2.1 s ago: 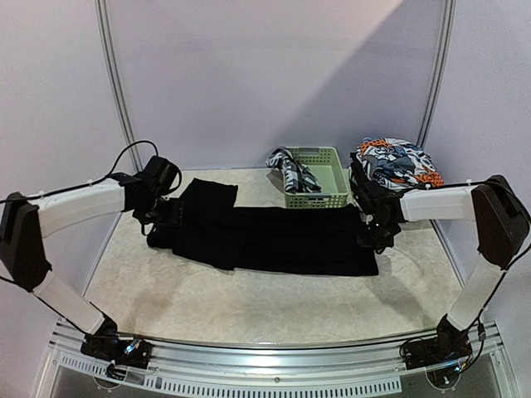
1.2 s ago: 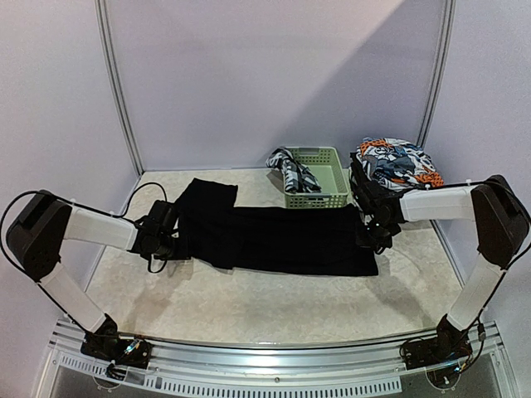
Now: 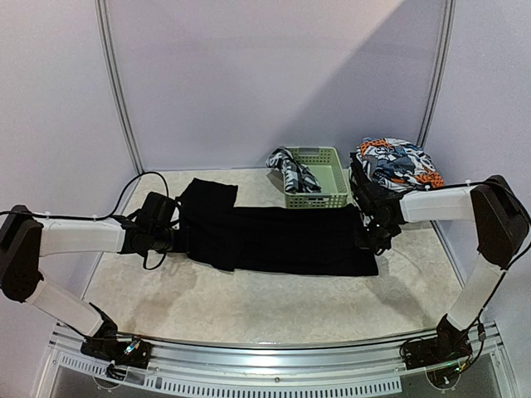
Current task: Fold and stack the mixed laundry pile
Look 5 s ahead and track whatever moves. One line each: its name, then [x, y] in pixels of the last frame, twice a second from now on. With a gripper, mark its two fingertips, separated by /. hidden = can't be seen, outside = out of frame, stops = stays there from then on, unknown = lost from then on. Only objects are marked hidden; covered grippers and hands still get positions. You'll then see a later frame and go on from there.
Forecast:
black T-shirt: [262, 235] [262, 235] [262, 235] [259, 237] [252, 240] [251, 247] [251, 252] [251, 252] [251, 250] [251, 245] [251, 244]
robot's left gripper: [189, 241]/[191, 241] [183, 246]/[189, 246] [182, 246]/[182, 246] [166, 233]/[166, 233] [147, 243]/[147, 243] [125, 255]/[125, 255] [117, 265]/[117, 265] [129, 264]/[129, 264] [131, 239]/[131, 239] [140, 223]/[140, 223] [150, 222]/[150, 222]
robot's right gripper: [362, 248]/[363, 248] [361, 248]/[362, 248] [361, 248]/[361, 248] [363, 238]/[363, 239] [367, 248]/[367, 248] [375, 276]/[375, 276] [384, 290]/[384, 290] [384, 281]/[384, 281] [377, 263]/[378, 263] [371, 256]/[371, 257] [368, 258]/[368, 258]

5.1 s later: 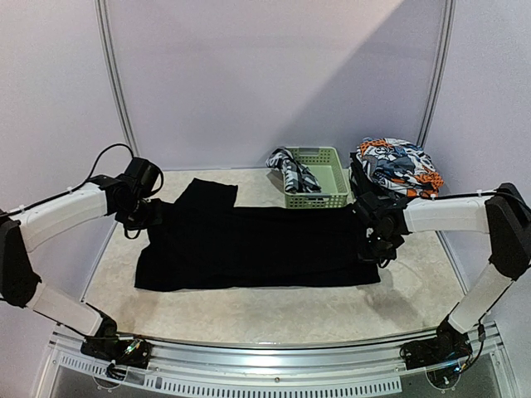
black T-shirt: [251, 244] [252, 244] [252, 244] [252, 244] [253, 244] [256, 244] [259, 245] [260, 245] [266, 239] [268, 242] [269, 253]
robot's left gripper: [152, 221]/[152, 221] [151, 215]/[174, 213] [125, 240]/[154, 231] [128, 259]/[151, 249] [131, 265]/[150, 256] [133, 272]/[151, 267] [145, 289]/[157, 285] [157, 280]/[158, 280] [141, 204]/[141, 204] [138, 258]/[138, 258] [143, 270]/[143, 270]
robot's right gripper: [368, 258]/[369, 258] [361, 258]/[379, 258] [372, 262]/[393, 266] [369, 279]/[383, 284] [376, 277]/[376, 278] [390, 267]/[390, 267] [390, 267]/[391, 267] [390, 268]/[391, 268] [403, 213]/[403, 213] [409, 264]/[409, 264] [407, 274]/[407, 274]

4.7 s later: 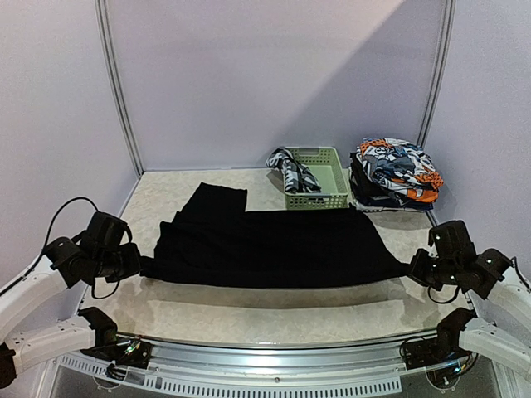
black T-shirt: [269, 246] [270, 256] [266, 263] [266, 263] [267, 264] [269, 267] [275, 278] stops
robot's left gripper: [140, 263]/[140, 263] [147, 280]/[147, 280] [141, 272]/[152, 266] [174, 254]/[181, 253] [206, 256]/[212, 255] [210, 263]/[216, 263] [200, 285]/[208, 286] [188, 220]/[202, 222] [203, 179]/[217, 181] [217, 182]/[228, 182] [213, 189]/[224, 187]
robot's right gripper: [407, 268]/[408, 268] [407, 278]/[410, 280] [401, 262]/[416, 273] [354, 243]/[369, 249] [343, 256]/[359, 260] [349, 262]/[365, 266] [364, 280]/[381, 284] [365, 244]/[395, 250] [364, 244]/[395, 247] [362, 245]/[393, 249] [359, 246]/[390, 250]

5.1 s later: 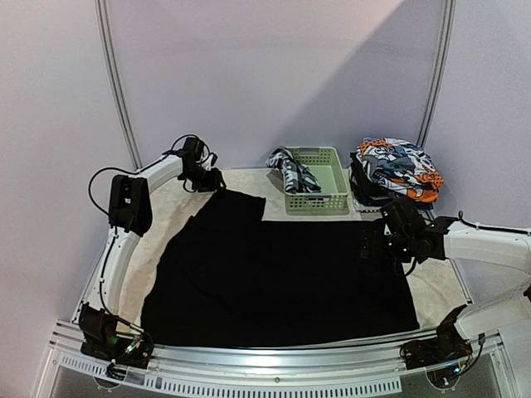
robot's left gripper: [215, 189]/[225, 188] [225, 190]/[232, 188] [234, 192]/[234, 192] [232, 182]/[232, 182] [239, 180]/[239, 180] [237, 183]/[237, 183] [237, 188]/[238, 188] [238, 186]/[238, 186] [235, 182]/[235, 182] [230, 182]/[230, 182] [223, 190]/[223, 190]
robot's right gripper: [359, 246]/[390, 250] [360, 247]/[390, 251] [359, 247]/[390, 251] [373, 222]/[399, 230] [377, 224]/[390, 229] [376, 218]/[387, 222] [378, 217]/[386, 220] [382, 219]/[382, 220] [385, 217]/[386, 217] [386, 212]/[387, 213] [388, 222]/[389, 223]

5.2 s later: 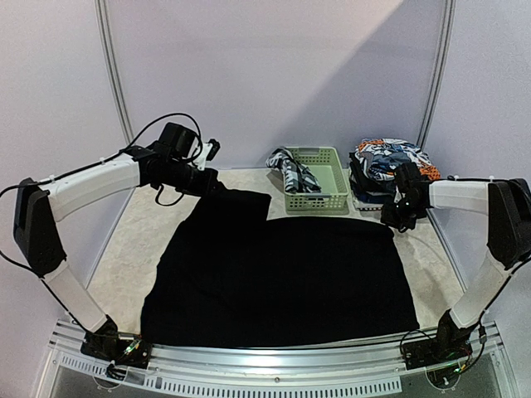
black T-shirt: [275, 278] [275, 282] [276, 287] [277, 292] [277, 295] stops
robot's left gripper: [221, 190]/[221, 190] [213, 191]/[213, 191] [202, 210]/[202, 210] [196, 225]/[196, 225] [194, 237]/[194, 237] [195, 264]/[196, 265] [186, 270]/[195, 273] [194, 252]/[199, 253] [188, 269]/[191, 269] stops
robot's right gripper: [388, 222]/[388, 222] [393, 212]/[393, 212] [394, 230]/[394, 230] [396, 237]/[396, 237] [397, 243]/[398, 243] [397, 249]/[403, 252] [394, 233]/[407, 239] [301, 228]/[316, 227] [219, 251]/[233, 246] [214, 270]/[224, 265] [213, 271]/[219, 267]

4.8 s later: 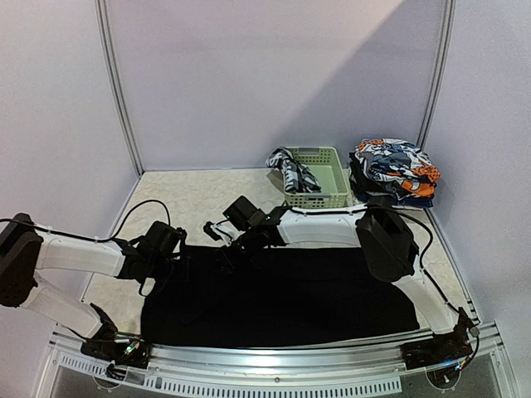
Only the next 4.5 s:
black T-shirt: [278, 297] [278, 297] [278, 296] [278, 295] [278, 294] [278, 294] [278, 294] [278, 286] [269, 270] [248, 265]
robot's left gripper: [190, 272]/[192, 272] [190, 272]/[191, 272] [191, 270]/[192, 270] [191, 268]/[191, 268] [191, 267]/[191, 267] [183, 260]/[196, 260] [209, 284]/[218, 286] [211, 283]/[219, 284] [209, 237]/[215, 237] [211, 209]/[217, 208]
robot's right gripper: [213, 272]/[221, 267] [213, 271]/[216, 269] [218, 277]/[219, 277] [233, 286]/[234, 285] [241, 306]/[244, 300] [281, 282]/[289, 274] [335, 256]/[346, 254] [343, 260]/[354, 258] [329, 267]/[340, 266] [277, 290]/[287, 289]

